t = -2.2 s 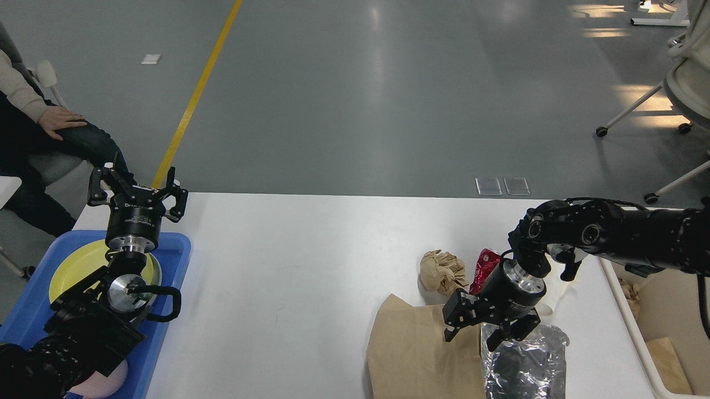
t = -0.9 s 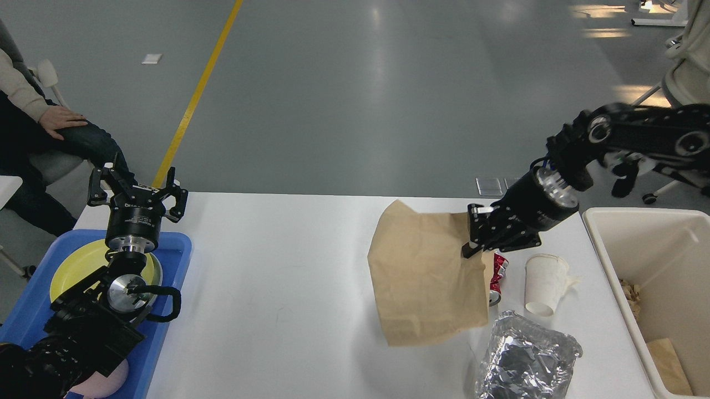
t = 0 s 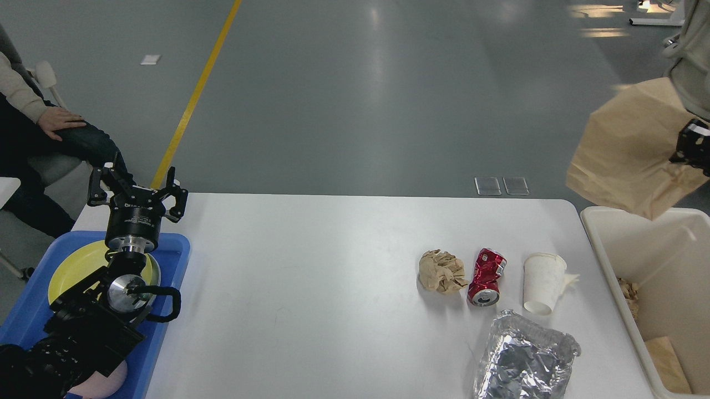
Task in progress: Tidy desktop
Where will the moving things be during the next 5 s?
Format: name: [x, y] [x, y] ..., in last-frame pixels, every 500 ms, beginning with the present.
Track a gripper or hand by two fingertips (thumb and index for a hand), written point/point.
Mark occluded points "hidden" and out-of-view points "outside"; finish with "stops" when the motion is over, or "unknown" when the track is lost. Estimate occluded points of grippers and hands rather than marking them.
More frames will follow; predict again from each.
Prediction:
brown paper bag: [637, 147] [703, 271] [680, 331] [672, 344] stops
white paper cup: [546, 284] [546, 284] [546, 284] [546, 284] [546, 284] [546, 284] [546, 284] [546, 284] [544, 284] [554, 272] [578, 198]
robot's right gripper: [684, 164]/[684, 164] outside [675, 220]/outside [547, 168]/[600, 166] [538, 209]/[598, 197] [532, 254]/[582, 252] [528, 273]/[573, 284] [526, 279]/[570, 292] [526, 285]/[556, 293] [545, 295]/[545, 295] [561, 208]/[561, 208]

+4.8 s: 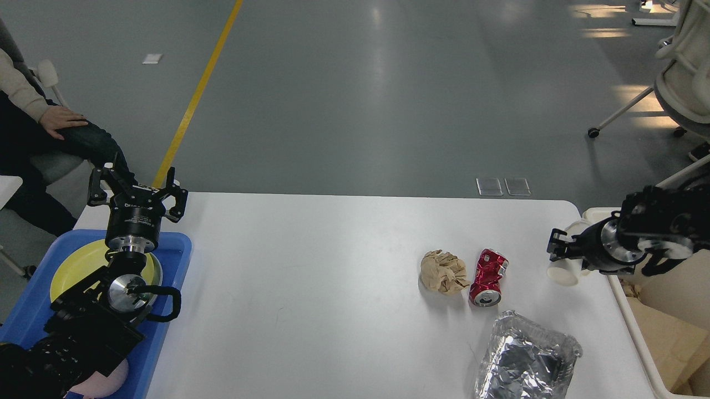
white paper cup: [572, 254] [590, 117] [676, 169] [702, 270] hidden hidden hidden hidden hidden hidden hidden
crumpled foil tray: [526, 361] [526, 361] [526, 361] [526, 361] [526, 361] [526, 361] [526, 361] [526, 361] [526, 361] [530, 366] [541, 369]
robot's right gripper: [560, 261]/[560, 261] [573, 122]/[573, 122] [667, 168]/[667, 168] [686, 249]/outside [644, 260]/[692, 285] [593, 185]/[648, 197] [548, 221]/[610, 221] [513, 308]/[564, 313] [472, 341]/[519, 347] [484, 350]/[500, 353] [499, 351]/[499, 351]

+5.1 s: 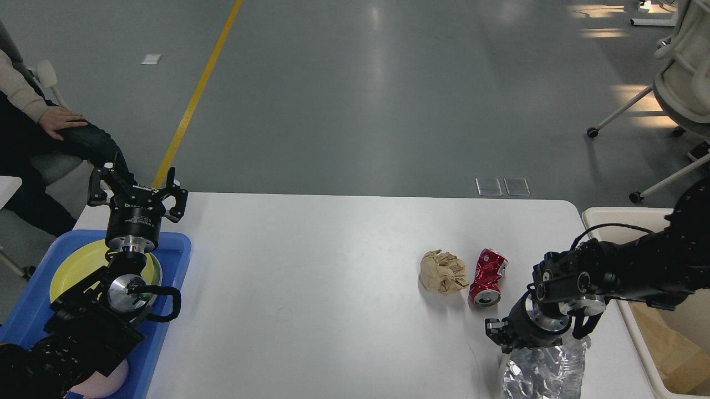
crumpled foil tray: [543, 369] [608, 255] [625, 175] [648, 208] [645, 259] [642, 300] [642, 300] [642, 300] [642, 300] [642, 300] hidden
human hand: [62, 139]/[87, 124] [62, 139]/[87, 124] [62, 139]/[87, 124] [54, 143]/[79, 130] [40, 152]/[66, 139] [26, 159]/[52, 148] [14, 161]/[41, 151] [5, 151]/[32, 148] [8, 122]/[22, 119] outside outside
robot's right gripper: [504, 339]/[504, 339] [563, 216]/[563, 216] [575, 132]/[575, 132] [673, 184]/[673, 184] [675, 233]/outside [610, 174]/[663, 184] [494, 180]/[548, 177] [466, 223]/[518, 221] [419, 260]/[463, 254] [409, 270]/[450, 262] [439, 276]/[447, 274]

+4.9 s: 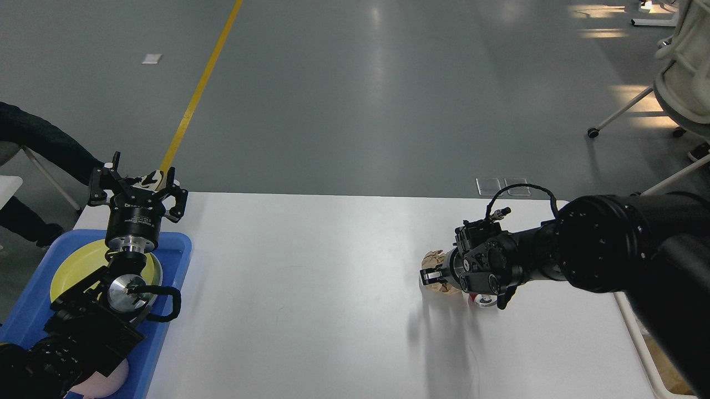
crumpled brown paper ball: [443, 273] [446, 274] [497, 199] [554, 133] [681, 197] [691, 282] hidden hidden hidden hidden hidden
robot's right gripper: [434, 275]/[451, 271] [441, 279]/[441, 279] [465, 211]/[465, 211] [543, 130]/[543, 130] [671, 188]/[671, 188] [689, 252]/outside [632, 225]/[684, 242] [534, 188]/[589, 187] [499, 226]/[552, 225] [490, 253]/[532, 263] [483, 261]/[525, 271]

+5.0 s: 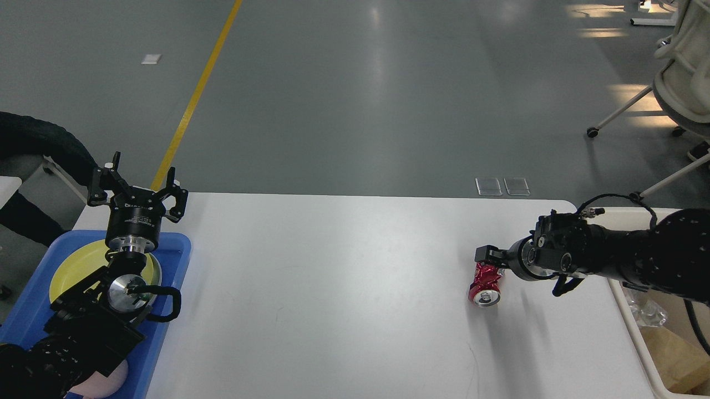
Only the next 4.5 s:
crushed red can: [488, 277] [488, 277] [494, 278] [532, 219] [570, 158] [601, 124] hidden [633, 290] stops
robot's right gripper: [483, 261]/[524, 271] [478, 274]/[513, 282] [489, 279]/[490, 279] [497, 266]/[497, 266] [547, 168]/[547, 168] [639, 133]/[639, 133] outside outside [690, 122]/[670, 167] [691, 81]/[643, 119]

